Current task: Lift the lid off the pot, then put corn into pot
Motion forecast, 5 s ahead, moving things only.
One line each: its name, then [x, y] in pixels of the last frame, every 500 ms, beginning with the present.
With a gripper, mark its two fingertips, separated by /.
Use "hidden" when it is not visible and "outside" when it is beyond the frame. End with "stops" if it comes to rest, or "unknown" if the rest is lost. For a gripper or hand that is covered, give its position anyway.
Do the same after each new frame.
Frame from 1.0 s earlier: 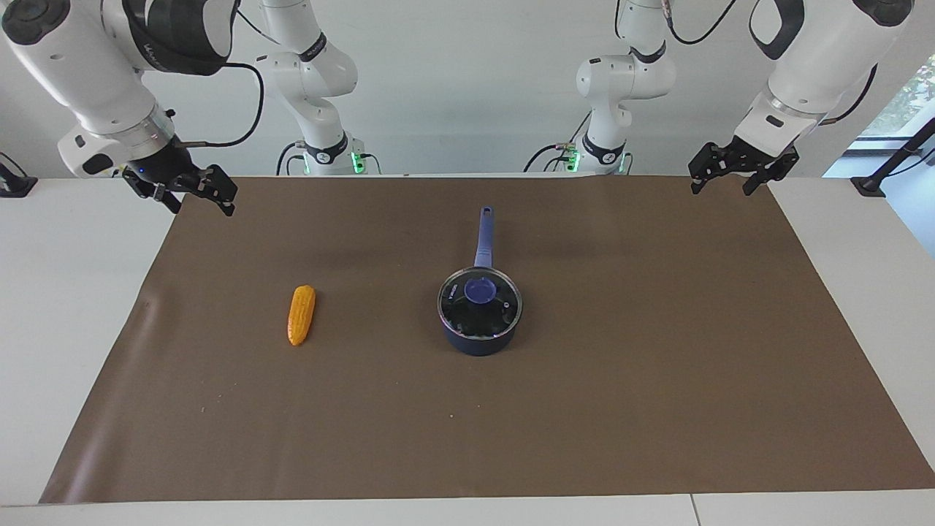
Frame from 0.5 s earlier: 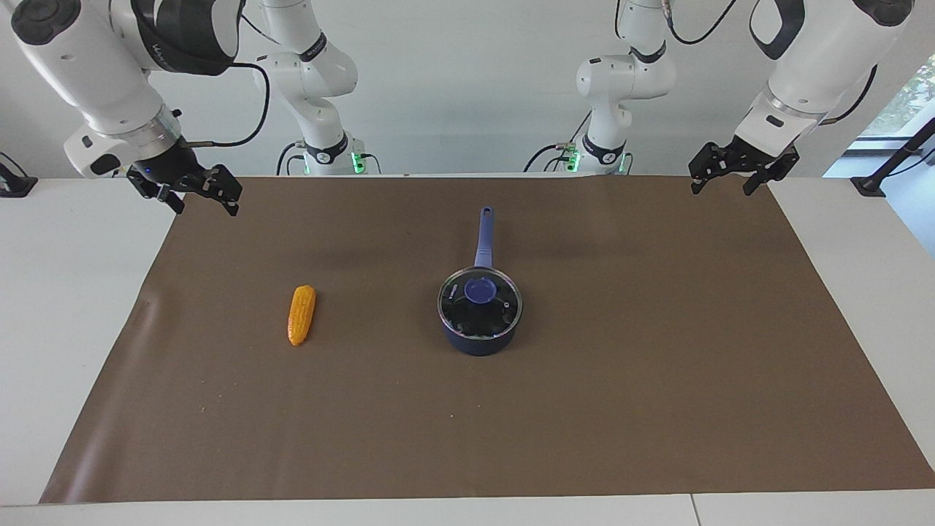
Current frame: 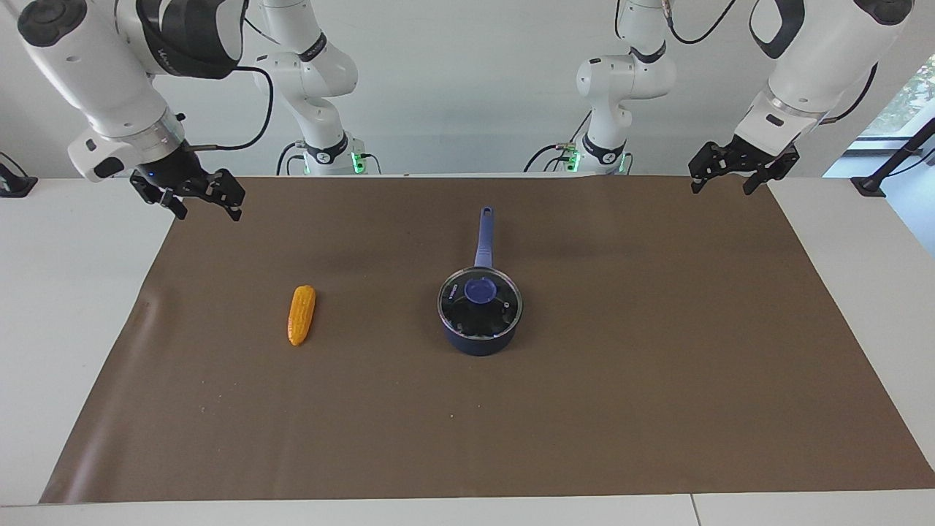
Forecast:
yellow corn cob: [301, 314] [301, 314] [301, 314] [301, 314] [301, 313] [296, 307] [310, 304] [336, 301] [381, 296] [449, 301] [474, 306]
glass lid with blue knob: [479, 301] [479, 301] [479, 301] [479, 301] [479, 301] [479, 301] [480, 301] [541, 293] [657, 277] [728, 284] [712, 301]
robot's left gripper: [697, 188]/[746, 189] [620, 203]/[668, 201] [494, 264]/[538, 258] [465, 294]/[507, 289] [461, 297]/[504, 292] [460, 296]/[503, 292] [465, 297]/[496, 294] [469, 294]/[499, 290] [616, 262]/[650, 259] [732, 278]/[763, 281] [702, 295]/[730, 298]
robot's right gripper: [208, 241]/[257, 242] [272, 299]/[314, 299] [281, 303]/[318, 303] [290, 302]/[316, 302] [294, 299]/[312, 298] [288, 288]/[307, 287] [306, 286]/[325, 285] [306, 286]/[325, 285] [354, 282]/[375, 282] [452, 291]/[471, 291] [469, 293]/[487, 294]

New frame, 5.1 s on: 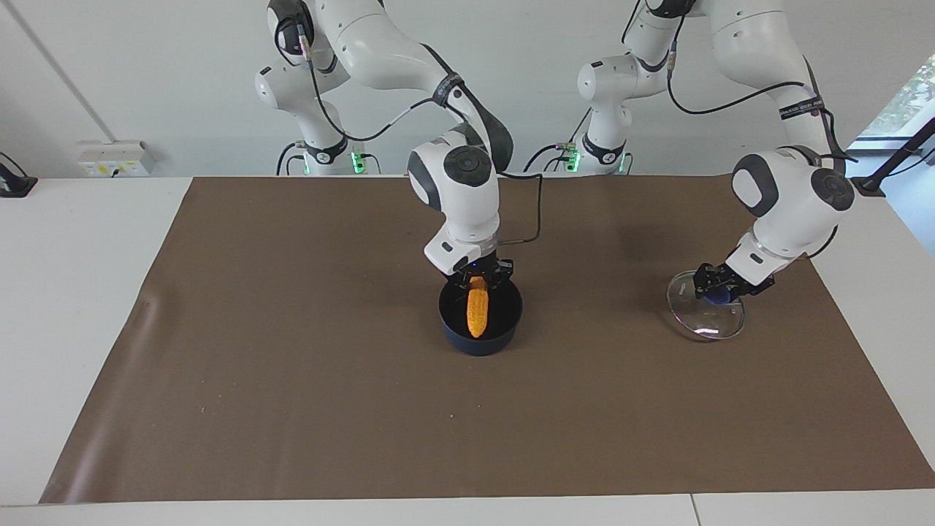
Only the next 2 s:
robot's left gripper: [701, 297]/[729, 299] [695, 301]/[722, 301] [692, 301]/[729, 300] [704, 291]/[746, 289] [714, 215]/[760, 213]
robot's right gripper: [469, 294]/[487, 294] [432, 293]/[473, 297] [255, 243]/[306, 247] [189, 193]/[242, 193] [187, 197]/[240, 198]

